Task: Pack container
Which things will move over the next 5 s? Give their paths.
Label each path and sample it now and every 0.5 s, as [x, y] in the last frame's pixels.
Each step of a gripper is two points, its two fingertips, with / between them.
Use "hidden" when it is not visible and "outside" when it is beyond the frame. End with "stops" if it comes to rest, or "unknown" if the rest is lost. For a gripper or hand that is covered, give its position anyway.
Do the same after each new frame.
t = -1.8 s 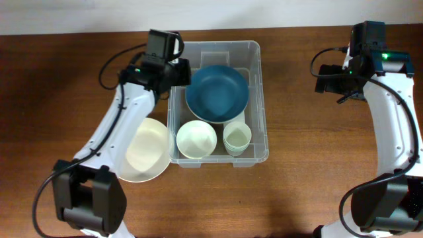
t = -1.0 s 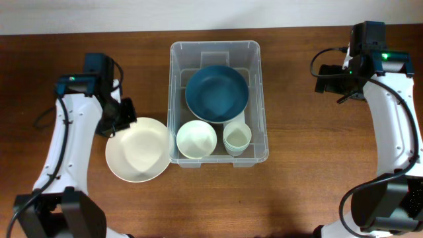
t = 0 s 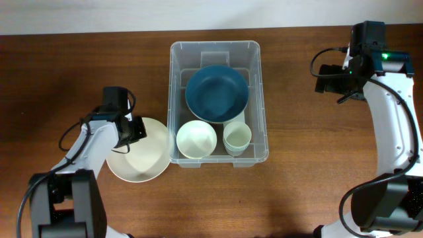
large cream plate: [139, 149] [137, 146] [122, 124] [122, 124] [122, 124] [122, 124] [122, 124] [122, 124] [124, 124] [123, 118] [117, 79]
robot's left gripper: [135, 135]/[135, 135] [133, 129]/[133, 129] [99, 103]/[99, 103] [72, 107]/[78, 104] [62, 126]/[83, 113] [82, 137]/[101, 124] [90, 134]/[97, 129] [93, 133]/[101, 127] [96, 131]/[101, 128] [97, 129]/[98, 129] [83, 98]/[83, 98]

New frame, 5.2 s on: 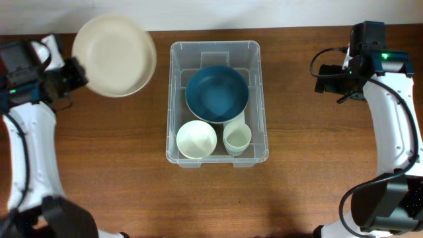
large cream plate: [114, 56] [180, 63] [217, 69] [217, 90] stops
robot's left gripper: [86, 67]/[86, 67] [167, 58]/[167, 58] [185, 67]/[185, 67] [180, 67]/[193, 67] [144, 54]/[157, 52] [139, 65]/[139, 65] [201, 81]/[201, 81] [211, 102]/[211, 102] [212, 115]/[212, 115] [208, 113]/[208, 113] [167, 59]/[177, 58]

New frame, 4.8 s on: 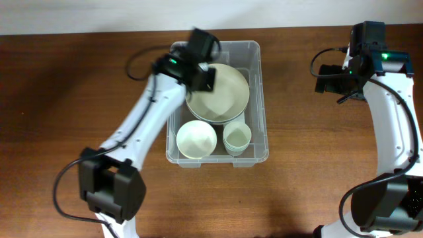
robot's left gripper: [201, 79]/[202, 79] [105, 58]/[136, 51] [79, 65]/[112, 54] stops
robot's right gripper: [322, 85]/[356, 93] [322, 85]/[356, 92] [322, 85]/[357, 92] [322, 85]/[356, 93] [322, 85]/[357, 93] [337, 58]/[381, 66] [384, 201]/outside [331, 139]/[374, 138] [307, 138]/[344, 137] [298, 144]/[333, 143] [297, 146]/[332, 143]

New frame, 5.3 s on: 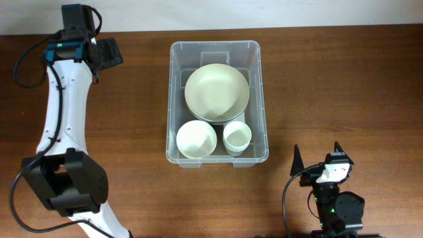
robot's left gripper: [79, 65]/[113, 54] [79, 65]/[113, 54] [74, 65]/[110, 53] [6, 191]/[65, 169] [37, 229]/[88, 210] [81, 148]/[119, 140] [97, 149]/[131, 143] [100, 151]/[136, 149] stops

